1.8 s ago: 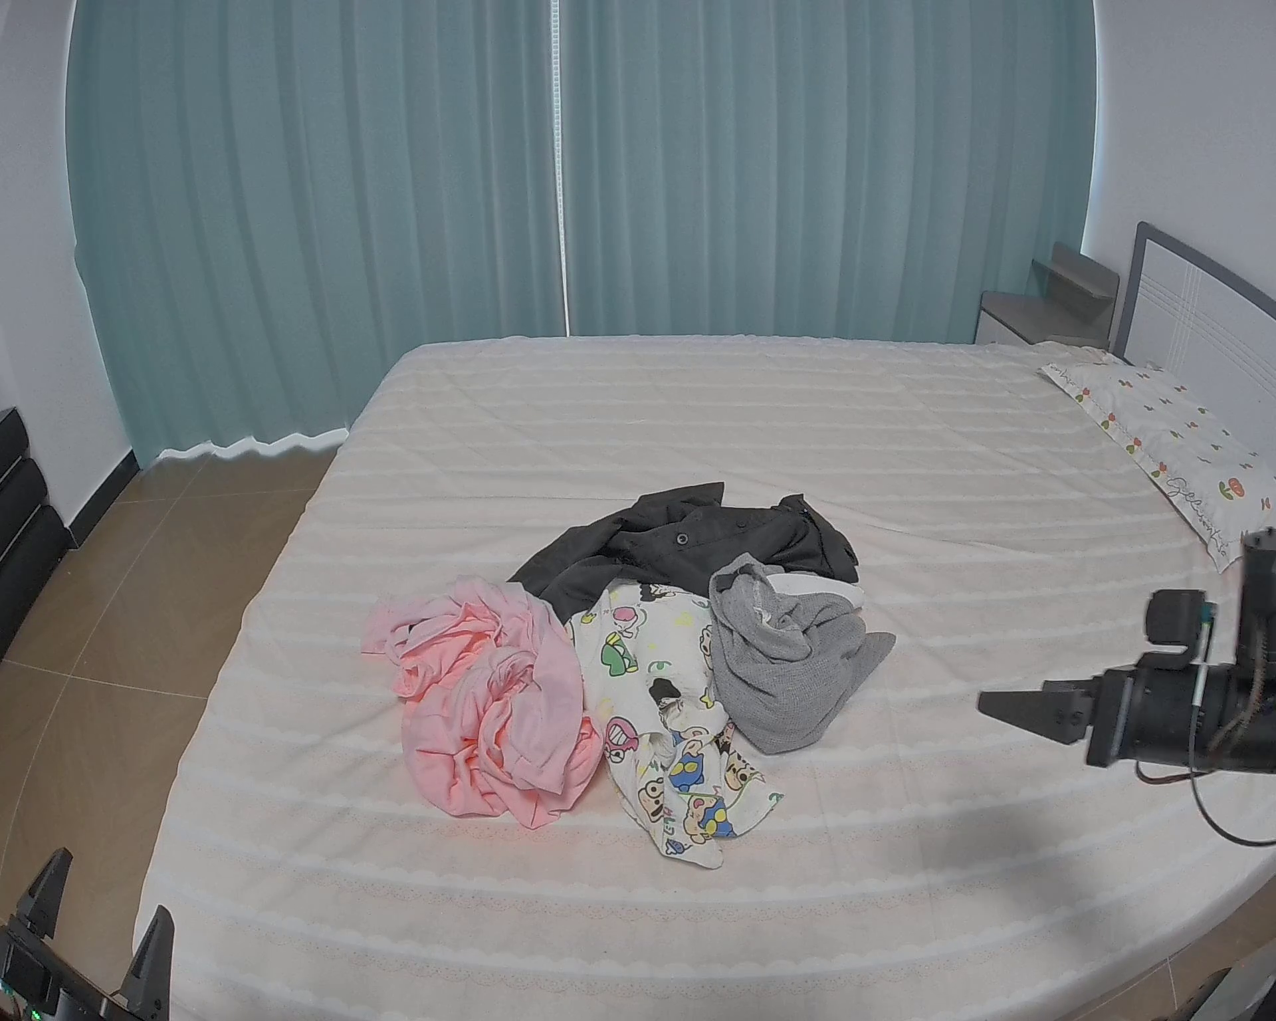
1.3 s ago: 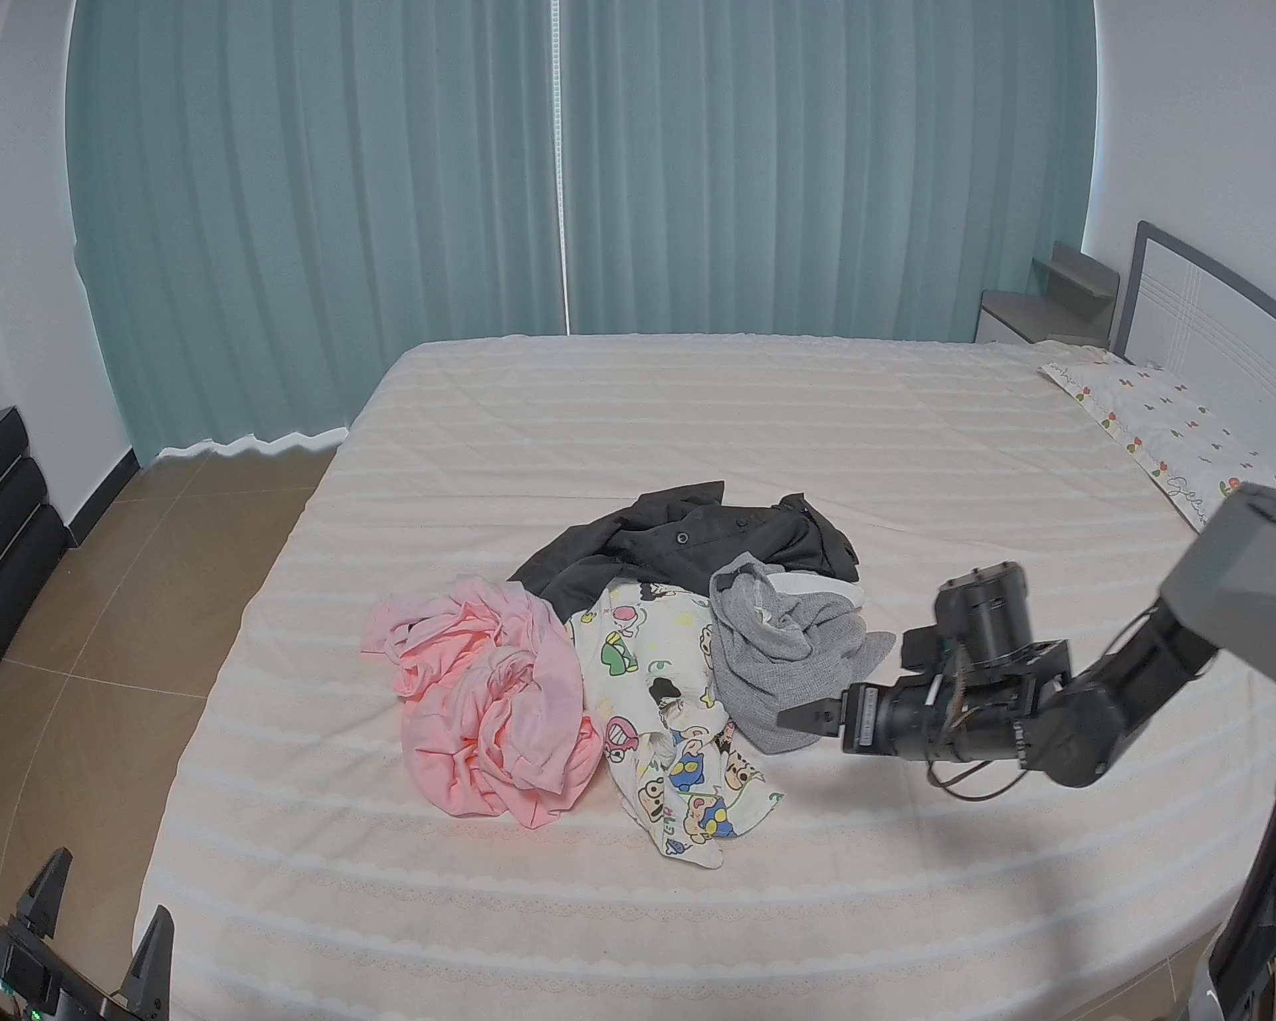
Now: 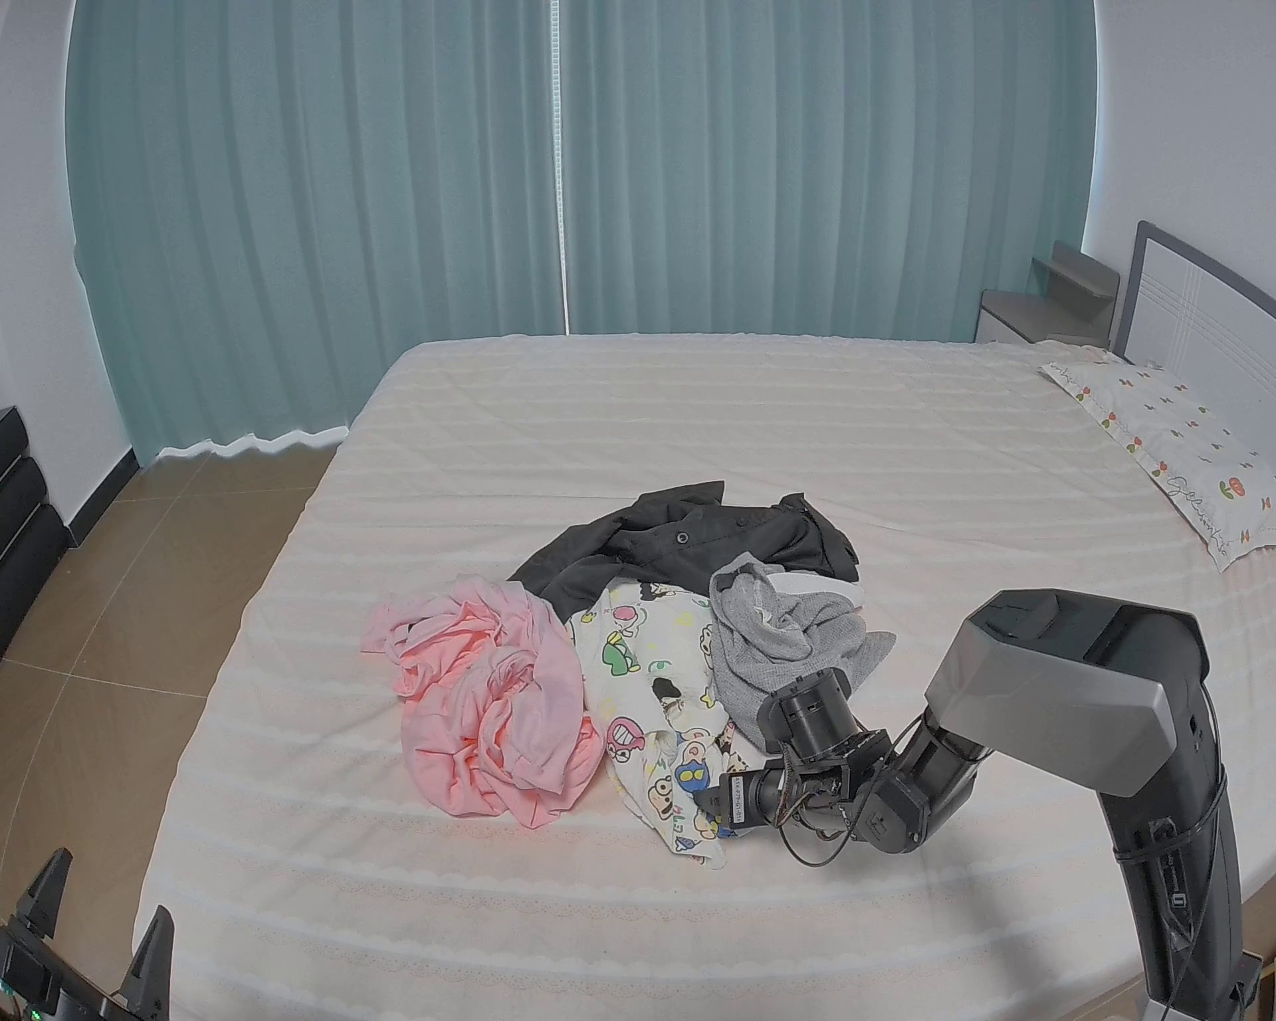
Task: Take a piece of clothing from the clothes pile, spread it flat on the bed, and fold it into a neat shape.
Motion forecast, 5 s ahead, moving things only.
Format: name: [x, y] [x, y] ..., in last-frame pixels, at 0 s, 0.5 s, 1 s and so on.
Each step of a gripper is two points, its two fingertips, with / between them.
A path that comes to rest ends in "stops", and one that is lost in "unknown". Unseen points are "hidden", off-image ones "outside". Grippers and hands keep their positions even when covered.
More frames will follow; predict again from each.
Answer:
cartoon-print white pajama shirt: [662, 712] [664, 710] [678, 706] [708, 689] [731, 667] [713, 623] [703, 595] [714, 586] [718, 584] [730, 588] [718, 529]
robot's left gripper: [70, 853]/[162, 908] [69, 853]/[162, 908] [69, 853]/[162, 908] [68, 851]/[160, 907] [55, 745]/[133, 840] [280, 670]/[373, 746] [512, 752]/[623, 808] [586, 794]/[692, 834] [597, 765]/[701, 791] [597, 784]/[602, 785] [482, 653]/[487, 653]
robot's right gripper: [710, 796]/[754, 791] [742, 789]/[747, 789] [790, 740]/[795, 740] [850, 634]/[854, 633] [828, 501]/[832, 501] [734, 351]/[739, 353] [735, 299]/[740, 302] [752, 306]/[757, 310] [753, 299]/[759, 303] [788, 312]/[793, 316] [897, 416]/[901, 418]

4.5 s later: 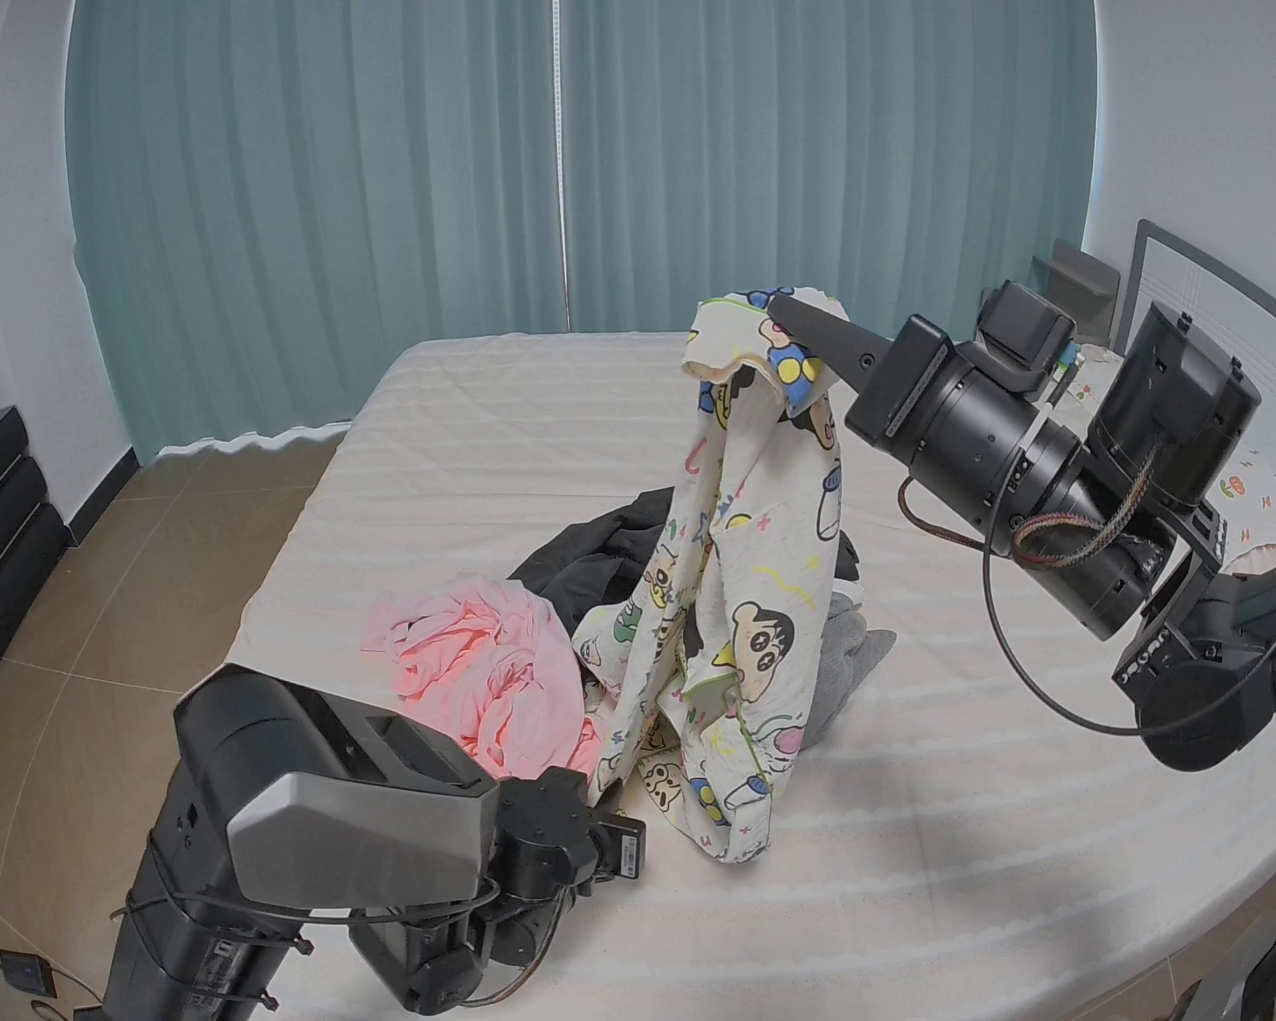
cartoon-print white pajama shirt: [730, 588] [718, 529] [707, 470] [688, 438] [682, 525] [705, 590] [712, 613] [710, 622] [722, 624] [727, 627] [732, 630]
robot's left gripper: [597, 784]/[602, 785] [482, 653]/[487, 653] [381, 444]/[386, 443] [277, 269]/[282, 265] [323, 421]/[328, 418] [359, 475]/[364, 472] [395, 529]/[400, 526] [400, 524]/[405, 521] [403, 522]/[407, 519] [410, 530]/[415, 526] [412, 532]/[416, 529]
robot's right gripper: [788, 312]/[793, 316] [897, 416]/[901, 418] [975, 318]/[979, 322] [1051, 181]/[1055, 186] [1028, 296]/[1031, 300] [1023, 390]/[1025, 394] [1015, 427]/[1017, 430] [1032, 409]/[1034, 413] [1051, 407]/[1053, 411] [1064, 406]/[1065, 410] [1070, 402]/[1072, 406]

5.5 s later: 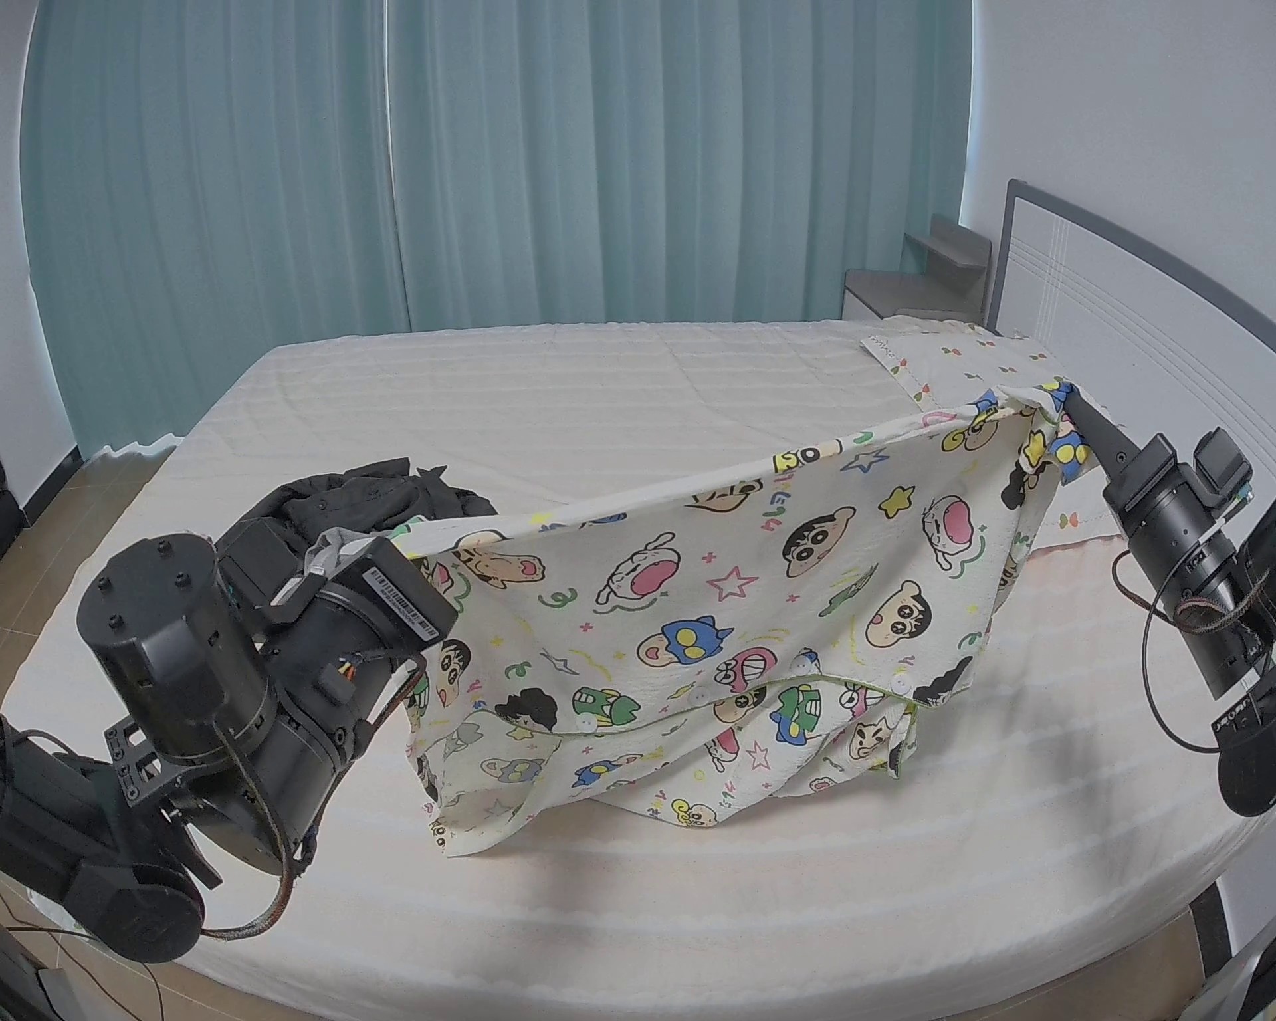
cartoon-print white pajama shirt: [736, 630] [735, 628] [732, 624] [742, 590] [736, 633] [731, 675] [738, 687] [743, 692] [728, 707] [709, 751] [698, 791]
robot's left gripper: [412, 532]/[416, 529] [410, 530]/[415, 527] [400, 521]/[404, 518] [340, 469]/[344, 465] [235, 437]/[239, 434] [253, 495]/[257, 493] [296, 538]/[301, 536] [352, 540]/[357, 538] [427, 517]/[431, 515] [475, 565]/[479, 564] [435, 621]/[517, 601]
robot's right gripper: [1075, 399]/[1077, 403] [1078, 400]/[1080, 403] [1085, 397]/[1086, 401] [1145, 378]/[1145, 381] [1255, 380]/[1251, 381] [1223, 411]/[1220, 412] [1171, 429]/[1170, 431] [1126, 448]/[1126, 450] [1056, 451]/[1058, 453] [971, 518]/[974, 519] [899, 541]/[948, 570]

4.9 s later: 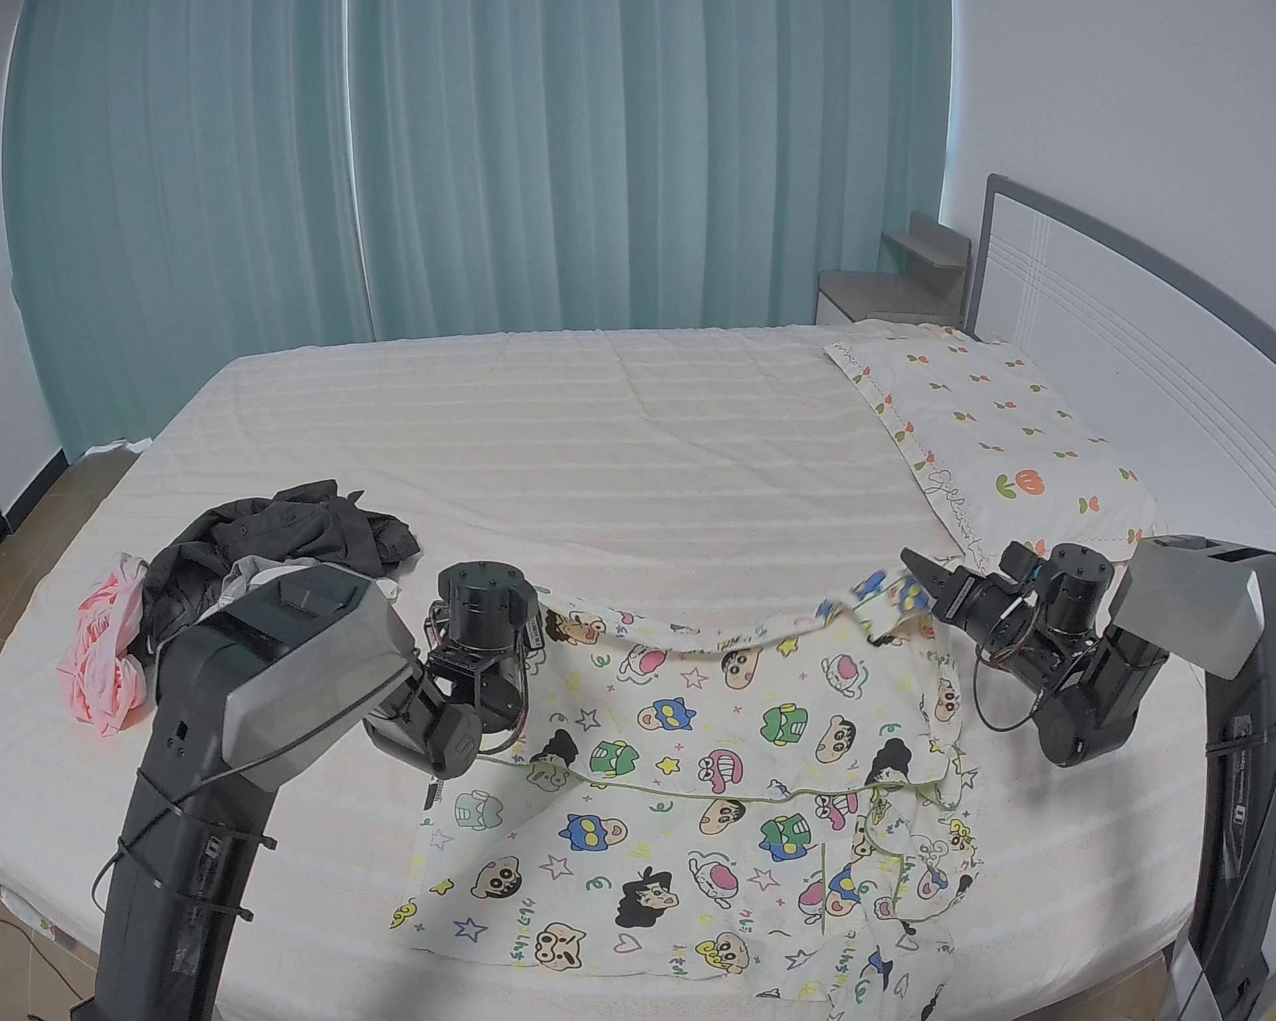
cartoon-print white pajama shirt: [698, 790] [698, 798] [698, 798] [698, 798] [698, 798] [699, 798] [706, 797] [728, 792] [746, 788] stops
robot's left gripper: [441, 613]/[519, 596] [392, 615]/[470, 590] [357, 624]/[432, 589] [369, 741]/[432, 680] [404, 762]/[467, 697] [400, 769]/[464, 705] [404, 771]/[472, 715] [404, 777]/[473, 722] [418, 798]/[490, 746] [442, 877]/[526, 843] [433, 893]/[517, 862]
robot's right gripper: [899, 552]/[942, 571] [951, 551]/[994, 592] [970, 675]/[1014, 710] [951, 782]/[1002, 785] [924, 836]/[978, 826] [954, 823]/[957, 822] [1014, 783]/[1017, 783] [1056, 741]/[1059, 742] [1038, 730]/[1085, 737] [1028, 729]/[1082, 734] [1020, 740]/[1074, 745]

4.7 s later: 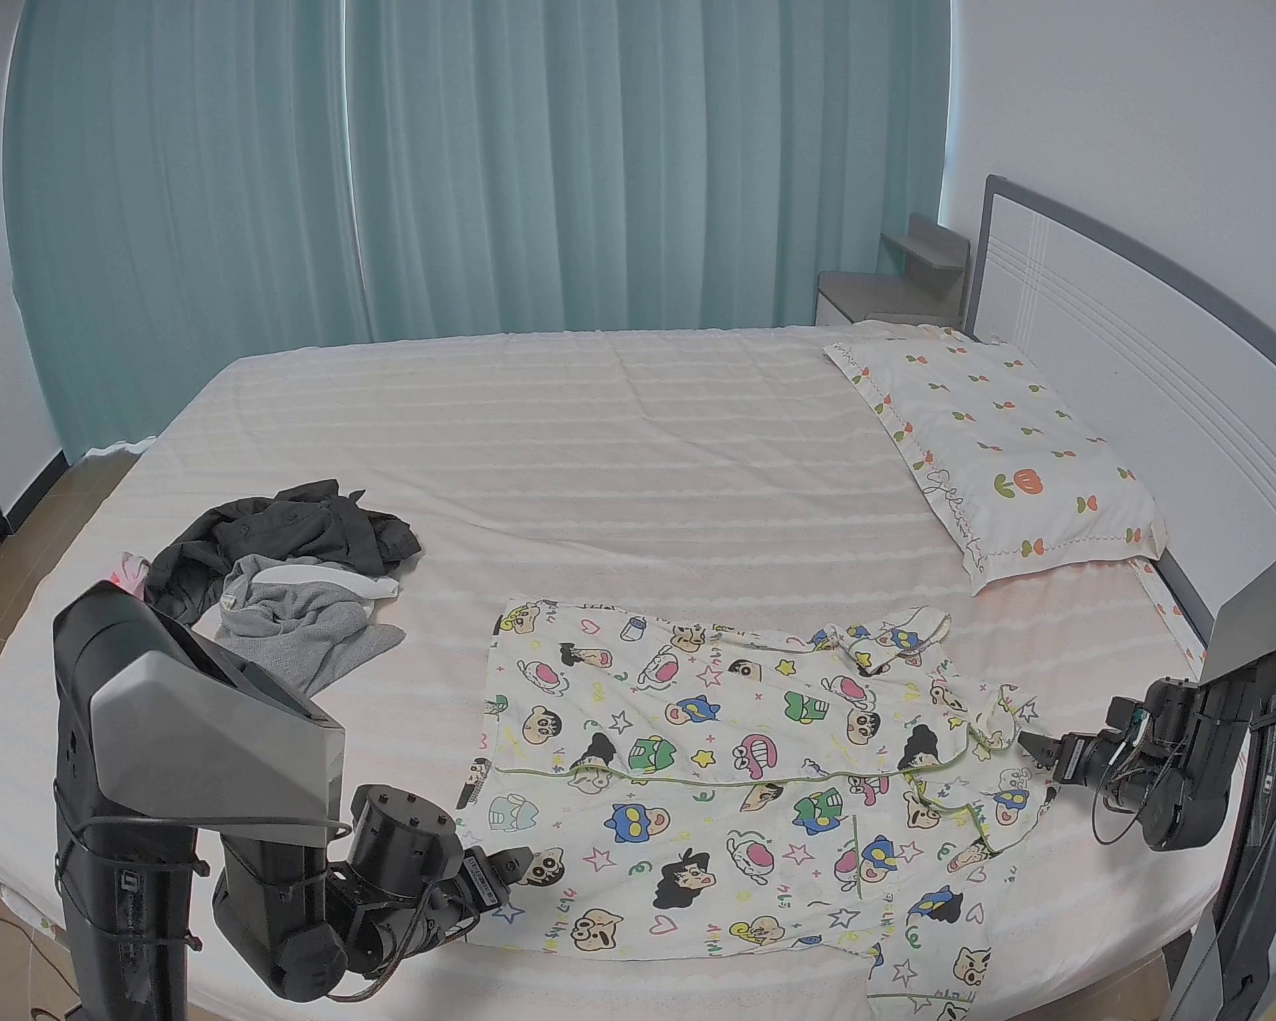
robot's left gripper: [437, 887]/[521, 855] [441, 888]/[523, 852] [513, 904]/[601, 874] [519, 966]/[615, 965] [482, 920]/[579, 908] [483, 903]/[571, 879] [474, 876]/[556, 843] [504, 833]/[507, 831] [486, 842]/[490, 841] [490, 877]/[493, 876] [473, 857]/[478, 855]
robot's right gripper: [1023, 736]/[1077, 742] [1020, 741]/[1073, 746] [1016, 743]/[1070, 747] [1014, 745]/[1068, 749] [1014, 746]/[1068, 750] [1014, 746]/[1068, 750] [1013, 746]/[1068, 751] [1013, 746]/[1067, 750] [1022, 716]/[1074, 724] [989, 737]/[1045, 740] [949, 784]/[1009, 777]

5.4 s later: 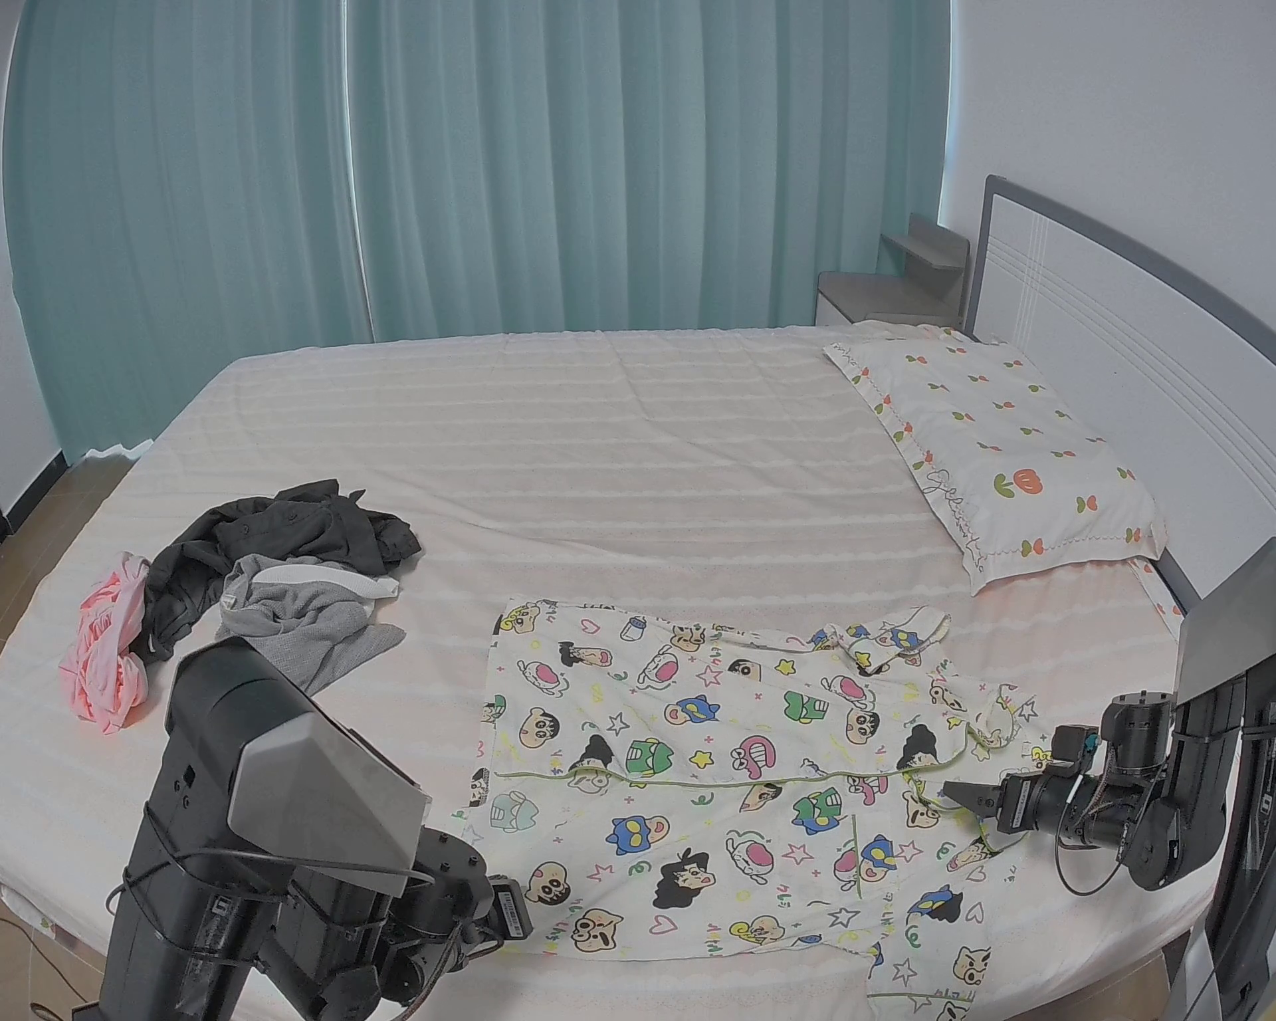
robot's left gripper: [501, 882]/[505, 881] [555, 901]/[559, 900] [577, 942]/[582, 943] [564, 977]/[569, 979] [554, 932]/[559, 933] [474, 859]/[566, 856] [462, 820]/[545, 798] [494, 843]/[577, 809] [505, 849]/[588, 799] [523, 854]/[607, 801] [505, 876]/[587, 819]
robot's right gripper: [948, 784]/[1008, 779] [946, 788]/[1006, 782] [946, 794]/[1005, 788] [945, 798]/[1005, 792] [945, 800]/[1005, 794] [942, 802]/[1003, 795] [930, 809]/[992, 798] [930, 813]/[991, 802] stops

